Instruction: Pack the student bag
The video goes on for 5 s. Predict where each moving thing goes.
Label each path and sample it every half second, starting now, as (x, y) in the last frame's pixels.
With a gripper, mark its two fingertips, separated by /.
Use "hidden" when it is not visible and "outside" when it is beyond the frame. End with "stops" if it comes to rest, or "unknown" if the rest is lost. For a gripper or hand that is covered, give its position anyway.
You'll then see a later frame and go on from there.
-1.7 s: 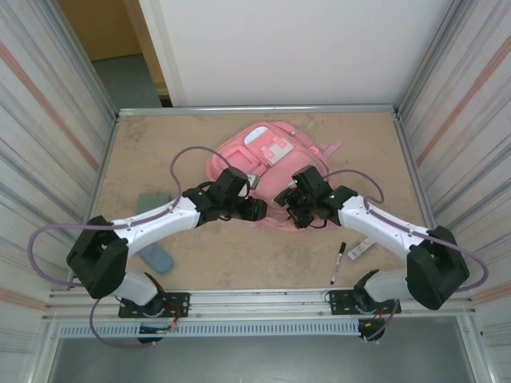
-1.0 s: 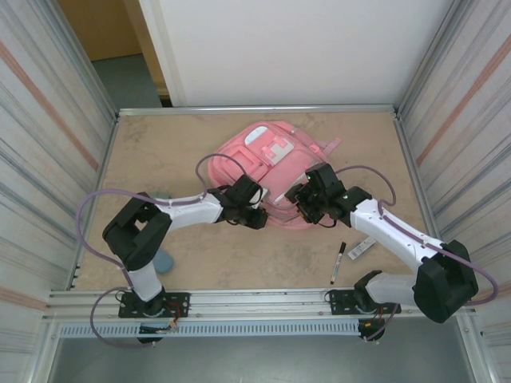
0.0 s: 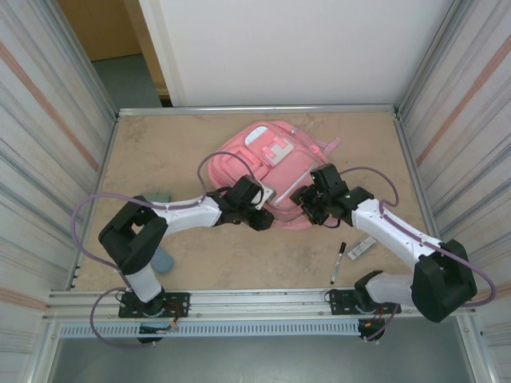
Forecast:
pink backpack: (271, 172) (271, 172) (271, 172) (271, 172) (271, 172) (271, 172) (275, 173) (269, 173) (258, 171) (253, 171) (258, 176)
robot's left gripper: (265, 216)/(271, 220) (269, 219)/(272, 221) (272, 221)/(273, 221) (271, 214)/(272, 215) (272, 214)/(272, 214) (259, 210)/(259, 210) (244, 198)/(244, 198) (213, 200)/(224, 199) (197, 201)/(217, 201) (198, 205)/(215, 201) (207, 191)/(223, 188)
robot's right gripper: (293, 200)/(303, 212) (295, 199)/(304, 210) (297, 203)/(305, 213) (299, 203)/(308, 216) (293, 193)/(301, 204) (295, 197)/(295, 198) (298, 193)/(298, 193) (291, 191)/(291, 191) (267, 172)/(267, 172) (258, 171)/(258, 171) (256, 174)/(256, 175)

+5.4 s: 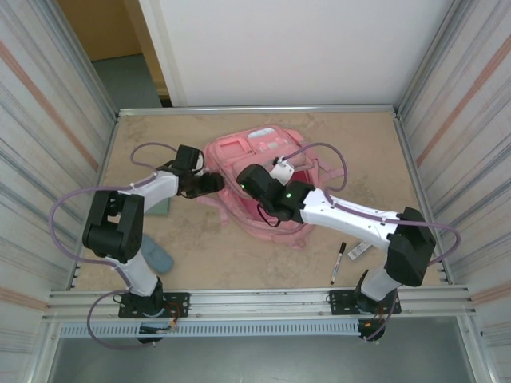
blue glasses case: (152, 253) (152, 253) (152, 253) (152, 253) (153, 252) (157, 250) (175, 237) (229, 219) (262, 208) (263, 205) (267, 196)
robot's left gripper: (204, 189)/(219, 185) (185, 203)/(202, 197) (137, 243)/(163, 225) (139, 258)/(163, 239) (147, 263)/(168, 245) (154, 263)/(169, 248) (173, 242)/(189, 234) (238, 217)/(254, 222) (252, 215)/(266, 221) (251, 213)/(266, 219) (258, 207)/(271, 213)
robot's right gripper: (256, 181)/(258, 182) (254, 193)/(263, 199) (253, 188)/(271, 186) (257, 188)/(277, 183) (265, 186)/(286, 182) (269, 186)/(290, 183) (278, 183)/(297, 184) (269, 180)/(284, 185) (265, 183)/(277, 189) (266, 185)/(277, 192) (256, 197)/(264, 201)

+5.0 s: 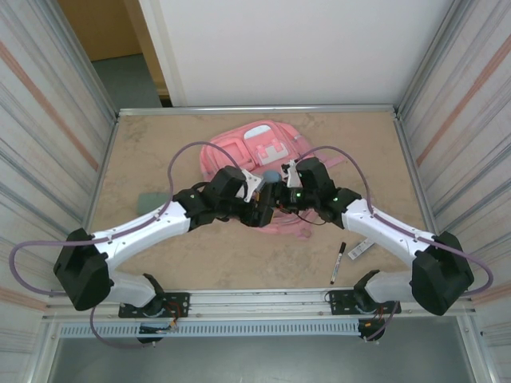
pink backpack: (261, 176) (261, 174) (260, 172) (265, 175) (272, 181) (272, 178) (271, 178) (270, 177) (265, 174) (261, 171) (258, 171)
blue glasses case: (267, 196) (287, 197) (307, 198) (310, 197) (297, 195) hidden hidden hidden hidden hidden hidden
robot's left gripper: (258, 207)/(271, 213) (249, 196)/(271, 210) (255, 192)/(261, 198) (260, 173)/(260, 173) (268, 166)/(269, 166) (268, 162)/(269, 162) (269, 162)/(269, 162) (268, 159)/(268, 159) (264, 153)/(264, 153) (259, 154)/(259, 154) (227, 169)/(243, 170)
robot's right gripper: (256, 197)/(264, 201) (316, 168)/(322, 174) (329, 179)/(335, 185) (303, 196)/(309, 202) (278, 179)/(283, 186) (275, 161)/(282, 174) (270, 174)/(275, 180) (258, 164)/(261, 167) (241, 157)/(244, 160) (266, 168)/(273, 175) (322, 168)/(335, 178)

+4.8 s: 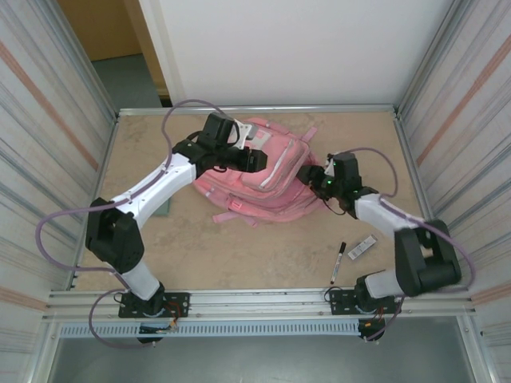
flat green wallet: (153, 204) (153, 204) (156, 203) (176, 231) (183, 243) (195, 257) (198, 257) (200, 256) (206, 245) (248, 216) (331, 184)
robot's left gripper: (254, 159)/(265, 161) (162, 193)/(178, 185) (152, 205)/(165, 197) (169, 233)/(181, 227) (188, 245)/(200, 241) (205, 260)/(218, 257) (185, 254)/(192, 249) (191, 263)/(193, 261) (191, 257)/(194, 255) (195, 209)/(206, 204) (261, 180)/(284, 188)
robot's right gripper: (297, 173)/(306, 181) (336, 171)/(351, 181) (321, 179)/(337, 185) (276, 182)/(292, 183) (231, 204)/(244, 202) (224, 208)/(236, 207) (211, 230)/(222, 228) (200, 251)/(210, 250) (201, 254)/(204, 254) (251, 186)/(252, 187) (340, 180)/(341, 182)

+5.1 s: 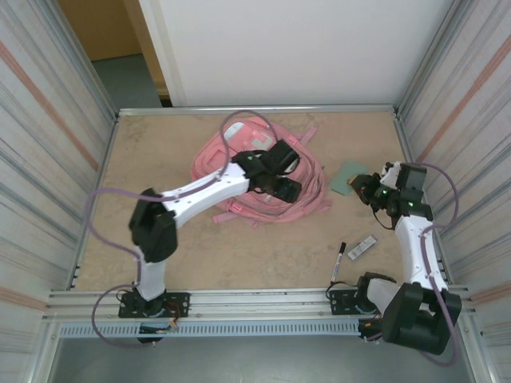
pink backpack: (259, 171) (263, 175) (266, 179) stops
flat green wallet: (348, 178) (328, 182) (309, 186) (293, 189) hidden hidden hidden hidden hidden hidden hidden
robot's left gripper: (269, 181)/(292, 191) (278, 187)/(287, 192) (281, 177)/(282, 177) (273, 161)/(274, 161) (277, 161)/(278, 162) (272, 161)/(273, 161) (264, 173)/(276, 176) (247, 192)/(259, 193) (226, 206)/(239, 207) (211, 197)/(229, 195) (225, 196)/(225, 196)
robot's right gripper: (350, 181)/(351, 183) (351, 185)/(352, 186) (323, 194)/(324, 195) (288, 187)/(290, 189) (258, 168)/(261, 173) (258, 168)/(265, 176) (299, 185)/(309, 194) (312, 181)/(320, 185) (286, 193)/(286, 193) (277, 184)/(282, 186) (278, 187)/(284, 189)

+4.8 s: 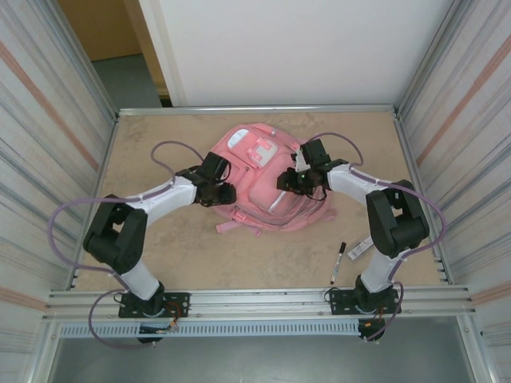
pink backpack: (266, 177) (265, 180) (264, 184) (267, 184) (267, 184) (267, 184) (266, 188) (263, 191) (251, 189) (248, 188) (252, 190)
robot's left gripper: (220, 197)/(230, 196) (226, 193)/(226, 193) (228, 198)/(228, 198) (230, 200)/(230, 200) (232, 204)/(232, 204) (231, 204)/(231, 204) (228, 205)/(228, 205) (224, 209)/(224, 208) (210, 207)/(211, 206) (208, 206)/(209, 206) (219, 212)/(219, 212)
robot's right gripper: (277, 186)/(283, 188) (282, 185)/(289, 187) (262, 188)/(273, 185) (240, 236)/(241, 221) (234, 223)/(236, 210) (234, 225)/(235, 214) (236, 213)/(236, 213) (251, 215)/(251, 215) (271, 223)/(271, 223) (253, 212)/(266, 214) (235, 215)/(248, 223)

